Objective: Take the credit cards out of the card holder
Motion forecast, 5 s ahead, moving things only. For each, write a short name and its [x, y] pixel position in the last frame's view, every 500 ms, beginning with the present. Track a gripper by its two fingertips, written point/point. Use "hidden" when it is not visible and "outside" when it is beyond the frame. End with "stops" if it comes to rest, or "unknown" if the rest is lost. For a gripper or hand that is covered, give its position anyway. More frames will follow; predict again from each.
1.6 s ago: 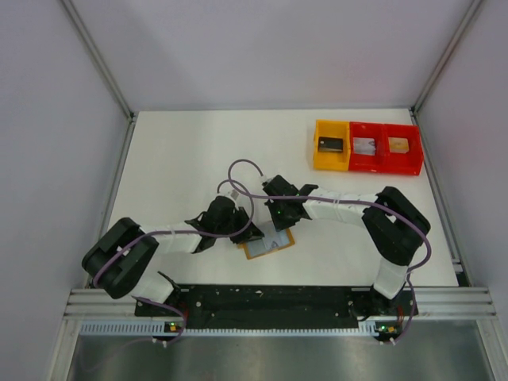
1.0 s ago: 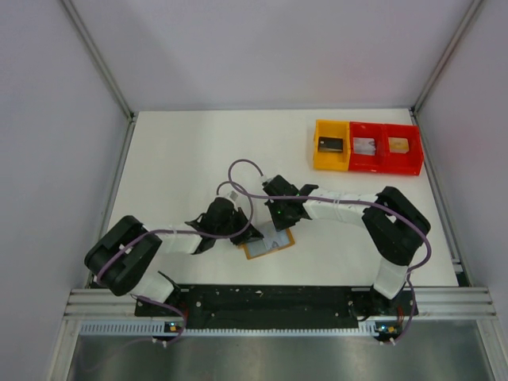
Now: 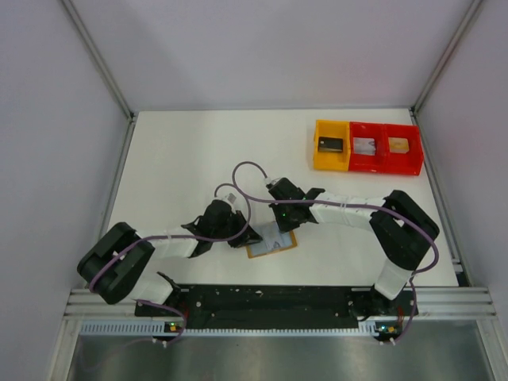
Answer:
silver credit card: [273, 238] [273, 238] [273, 238] [272, 238] [269, 237] [268, 237] [263, 232] [257, 227] [258, 217] [262, 214] [267, 218]
robot's left gripper: [259, 239]/[261, 238] [262, 234]/[265, 232] [264, 232]/[265, 231] [261, 231]/[261, 231] [260, 231]/[260, 231] [259, 230]/[259, 230] [248, 229]/[248, 229] [248, 220]/[248, 220] [249, 211]/[249, 211] [249, 211]/[250, 210] [249, 191]/[260, 204]
robot's right gripper: [282, 229]/[282, 229] [282, 229]/[282, 229] [282, 229]/[282, 229] [284, 228]/[284, 228] [278, 229]/[278, 229] [278, 231]/[278, 231] [282, 231]/[282, 231] [273, 222]/[286, 219] [264, 225]/[272, 224] [266, 220]/[266, 220] [274, 221]/[274, 221]

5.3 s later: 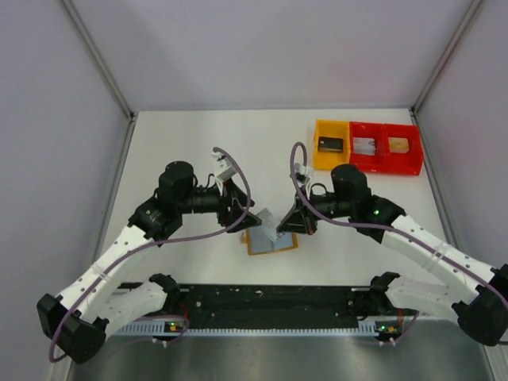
silver credit card: [268, 224] [268, 229] [266, 228] [262, 198] [272, 190] [280, 188] [333, 150] [370, 137] [367, 139] [365, 142] [364, 145]
robot's left gripper: [254, 203]/[261, 221] [265, 214]/[266, 226] [266, 217]/[266, 217] [252, 190]/[252, 190] [262, 184]/[262, 184] [264, 181]/[265, 182] [212, 159]/[232, 159] [192, 182]/[217, 185] [180, 185]/[207, 187] stops
robot's right gripper: [277, 228]/[277, 228] [275, 232]/[275, 232] [276, 225]/[278, 220] [283, 212]/[288, 204] [281, 198]/[282, 193] [284, 191]/[284, 191] [337, 155]/[338, 155] [371, 138]/[371, 138] [367, 139]/[367, 139] [361, 137]/[361, 137] [364, 137]/[374, 143]

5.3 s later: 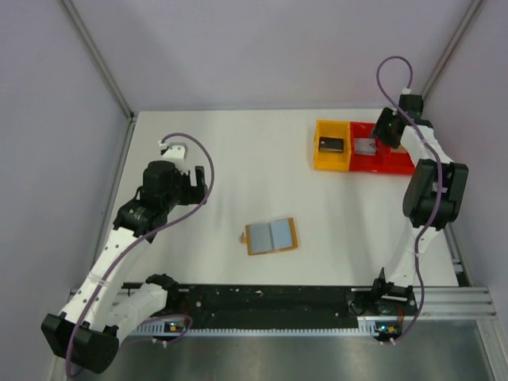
robot's left gripper: [178, 186]/[205, 188] [195, 192]/[218, 193] [227, 222]/[243, 219] [234, 235]/[247, 232] [242, 233]/[242, 233] stops
robot's right gripper: [369, 137]/[381, 143] [312, 159]/[330, 159] [260, 228]/[279, 217] [257, 245]/[278, 231] [253, 244]/[273, 231] [255, 244]/[274, 232] [265, 238]/[280, 228] [254, 241]/[270, 230] [254, 247]/[269, 235] [257, 243]/[270, 232] [253, 247]/[268, 234]

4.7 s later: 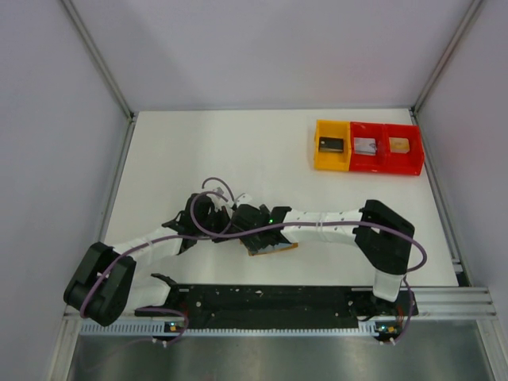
robot's left gripper: [242, 235]/[242, 235] [242, 235]/[242, 235] [242, 236]/[242, 236] [242, 235]/[242, 235] [241, 236]/[241, 236] [240, 236]/[240, 236] [236, 235]/[237, 235] [238, 221]/[242, 220] [253, 231]/[254, 230] stops
robot's right gripper: [253, 245]/[269, 233] [254, 247]/[269, 234] [254, 249]/[268, 236] [261, 242]/[273, 232] [268, 233]/[278, 225] [288, 231]/[295, 226] [281, 225]/[289, 221] [264, 222]/[269, 220] [267, 229]/[271, 228] [265, 229]/[268, 229] [265, 231]/[267, 231]

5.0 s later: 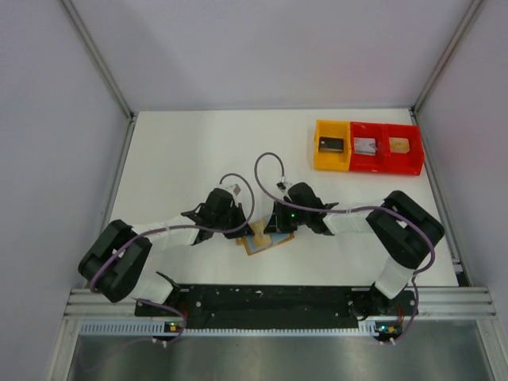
gold credit card: [260, 233] [261, 234] [262, 235] [262, 235] [262, 235] [264, 235] [264, 236] [266, 236] [279, 232] stops
robot's left gripper: [253, 233]/[253, 233] [254, 233]/[254, 233] [254, 233]/[254, 233] [254, 234]/[254, 234] [254, 234]/[254, 234] [253, 235]/[253, 235] [253, 236]/[253, 236] [252, 236]/[252, 236] [252, 235]/[252, 235] [245, 236]/[248, 236] [246, 212]/[260, 215]
robot's right gripper: [265, 231]/[266, 231] [268, 232]/[268, 232] [272, 231]/[273, 231] [267, 231]/[269, 232] [268, 231]/[268, 231] [271, 231]/[271, 231] [268, 231]/[270, 231] [272, 230]/[272, 230] [284, 227]/[285, 227] [285, 226]/[285, 226] [284, 222]/[284, 222]

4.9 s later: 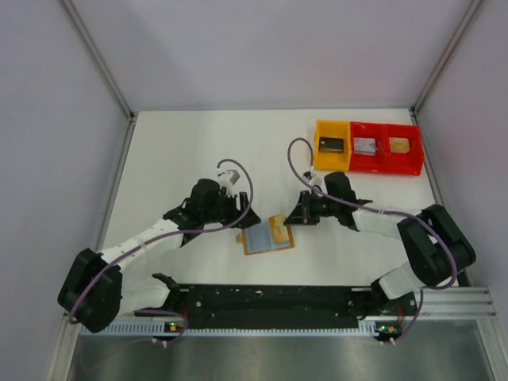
gold credit card: [279, 229] [276, 228] [275, 225] [273, 219] [263, 207] [257, 196] [259, 194] [261, 196] [263, 203] stops
robot's left gripper: [246, 218]/[259, 219] [259, 205]/[268, 211] [267, 208]/[273, 213] [272, 213]/[272, 213] [259, 205]/[259, 205] [247, 196]/[247, 196] [250, 195]/[250, 195] [249, 197]/[254, 196] [247, 190]/[254, 192] [257, 201]/[257, 201] [251, 199]/[251, 199]
robot's right gripper: [284, 223]/[284, 223] [282, 222]/[282, 222] [280, 218]/[280, 218] [282, 213]/[282, 213] [288, 200]/[295, 199] [273, 208]/[277, 208] [270, 200]/[272, 200] [272, 200]/[272, 200] [273, 205]/[273, 205] [274, 206]/[275, 205] [273, 202]/[275, 201]

